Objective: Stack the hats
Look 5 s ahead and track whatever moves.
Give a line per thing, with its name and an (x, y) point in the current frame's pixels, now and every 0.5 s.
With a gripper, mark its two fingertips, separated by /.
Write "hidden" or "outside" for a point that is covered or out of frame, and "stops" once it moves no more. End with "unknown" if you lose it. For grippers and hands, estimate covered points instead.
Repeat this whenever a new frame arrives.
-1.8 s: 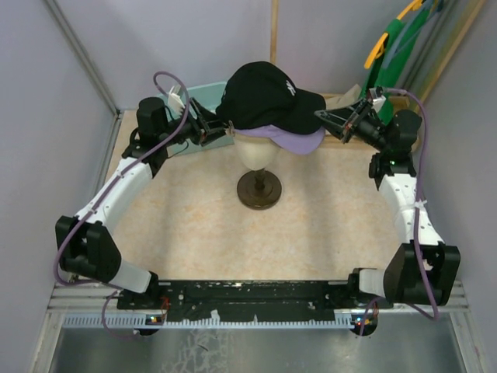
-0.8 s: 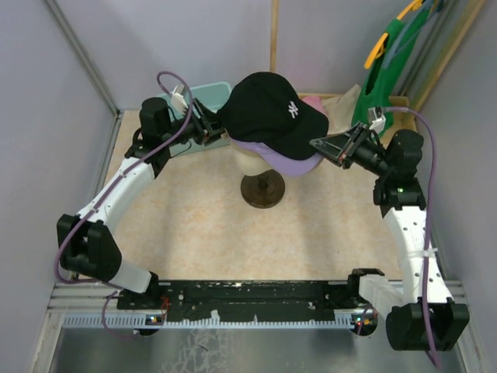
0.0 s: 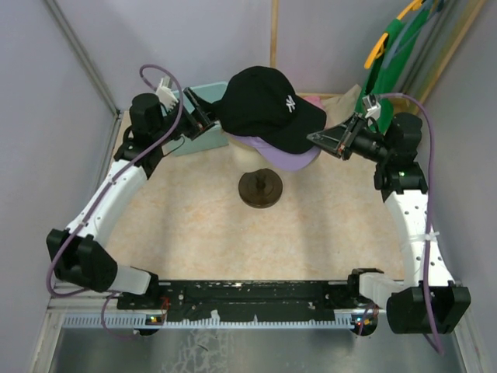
black baseball cap: (269, 109) (265, 107) (259, 107) (256, 103) (256, 102) (256, 102) (256, 102) (256, 102) (256, 98) (256, 89) (254, 82)
purple baseball cap: (271, 134) (269, 131) (264, 128) (260, 124) stops
mannequin head on stand: (256, 155) (254, 154) (251, 152) (246, 148) stops
robot's left gripper: (216, 123)/(228, 111) (208, 127)/(221, 115) (207, 144)/(218, 133) (203, 147)/(214, 136) (200, 144)/(212, 135) (200, 146)/(212, 137) (201, 149)/(213, 140) (204, 154)/(216, 145) (207, 156)/(219, 148) (208, 158)/(221, 150) (209, 160)/(221, 151)
robot's right gripper: (307, 138)/(307, 138) (305, 135)/(305, 135) (303, 129)/(303, 129) (300, 123)/(300, 124) (301, 119)/(302, 124) (310, 115)/(312, 121) (315, 103)/(315, 109) (302, 112)/(302, 117) (302, 107)/(302, 108) (304, 97)/(304, 97) (294, 92)/(294, 92)

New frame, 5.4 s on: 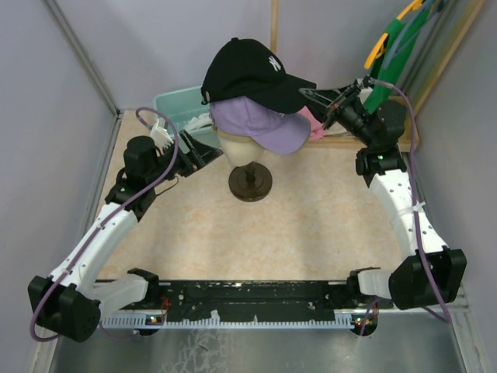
black baseball cap: (252, 77) (255, 85) (258, 93) (260, 101) (261, 107) (260, 105) (260, 105) (260, 105) (259, 108) (256, 108) (258, 104)
robot's left gripper: (209, 159)/(222, 151) (209, 163)/(222, 154) (209, 162)/(222, 153) (208, 161)/(222, 153) (187, 126)/(201, 116) (184, 100)/(195, 89) (203, 110)/(212, 98) (213, 107)/(219, 99) (222, 109)/(222, 108) (218, 123)/(218, 123) (225, 119)/(225, 119)
robot's right gripper: (298, 91)/(298, 91) (297, 101)/(297, 101) (298, 117)/(298, 118) (298, 135)/(298, 135) (302, 134)/(302, 134) (301, 129)/(301, 129) (301, 128)/(301, 128) (301, 128)/(301, 128) (303, 131)/(303, 131) (301, 134)/(301, 134) (303, 122)/(303, 122)

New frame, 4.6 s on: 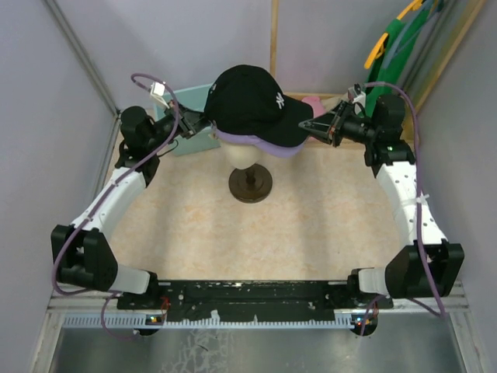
robot's left gripper: (219, 122)/(219, 122) (226, 119)/(226, 119) (227, 119)/(227, 119) (226, 116)/(228, 115) (216, 119)/(221, 114) (205, 122)/(206, 114) (190, 105)/(189, 98) (191, 104)/(191, 97) (189, 103)/(196, 93) (189, 124)/(202, 113) (186, 128)/(199, 117)
robot's right gripper: (301, 128)/(301, 128) (303, 124)/(303, 124) (304, 126)/(304, 126) (305, 120)/(305, 120) (302, 119)/(302, 119) (298, 119)/(298, 120) (297, 117)/(298, 118) (304, 111)/(306, 119) (319, 105)/(324, 124) (328, 111)/(337, 131) (330, 114)/(339, 134)

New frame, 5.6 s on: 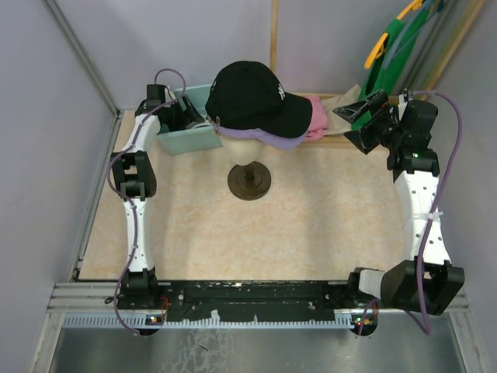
white baseball cap: (199, 126) (199, 125) (200, 125) (189, 108) (173, 83) (159, 41) (152, 31) (147, 31) (146, 33) (146, 35) (150, 38)
robot's left gripper: (190, 131)/(204, 121) (194, 134)/(210, 128) (203, 133)/(203, 133) (187, 94)/(188, 94) (163, 61)/(164, 61) (132, 7)/(132, 6) outside outside outside outside outside
robot's right gripper: (336, 110)/(345, 131) (336, 112)/(346, 134) (336, 112)/(345, 134) (334, 110)/(343, 131) (340, 84)/(350, 102) (331, 71)/(335, 79) (235, 91)/(236, 94) (201, 94)/(208, 85) (173, 87)/(182, 79) (167, 78)/(175, 71) (164, 75)/(166, 74)

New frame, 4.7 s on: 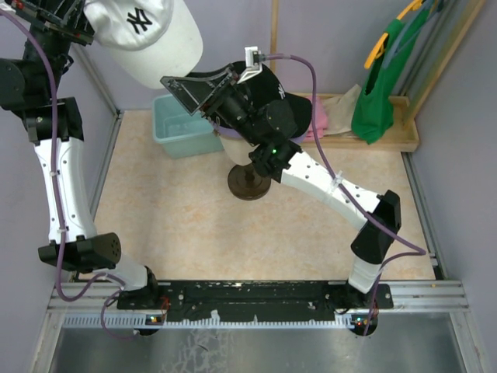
white baseball cap: (146, 35) (151, 40) (180, 40) (220, 18) (230, 47) (220, 58) (206, 59) (213, 65) (232, 70) (245, 72) (250, 74)
robot's left gripper: outside outside (114, 9)/(113, 8) (123, 13)/(114, 3) (148, 69)/(149, 61) (158, 87)/(159, 81) (162, 94)/(163, 88) (163, 97)/(165, 91) (166, 99)/(168, 93) (202, 104)/(202, 98) (207, 100)/(206, 93)
robot's right gripper: (161, 79)/(169, 74) (167, 74)/(168, 74) (210, 68)/(210, 68) (250, 25)/(250, 25) (267, 47)/(267, 47) (254, 46)/(254, 46) (236, 41)/(236, 42) (244, 57)/(244, 57) (272, 67)/(272, 68) (288, 78)/(288, 78) (292, 80)/(292, 80)

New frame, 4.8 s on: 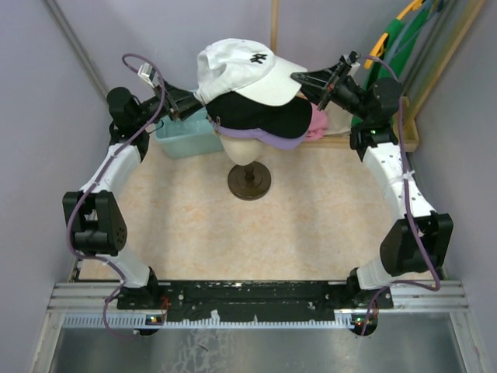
white baseball cap: (248, 72) (251, 77) (256, 83) (255, 78) (254, 75) (254, 81) (254, 86) (254, 87) (253, 86) (255, 84) (255, 83)
robot's left gripper: (204, 103)/(204, 96) (210, 98)/(209, 91) (213, 107)/(212, 102) (203, 88)/(203, 86) (194, 84)/(194, 81) (200, 98)/(200, 94) (210, 99)/(210, 95) (215, 96)/(215, 91) (212, 90)/(212, 90) (200, 75)/(200, 75) (201, 89)/(201, 89)
robot's right gripper: (291, 76)/(291, 77) (293, 82)/(292, 82) (303, 97)/(303, 97) (303, 93)/(303, 94) (303, 82)/(303, 83) (301, 97)/(301, 98) (299, 109)/(299, 110) (299, 109)/(299, 109) (298, 106)/(298, 107) (301, 99)/(301, 99) (310, 89)/(309, 90)

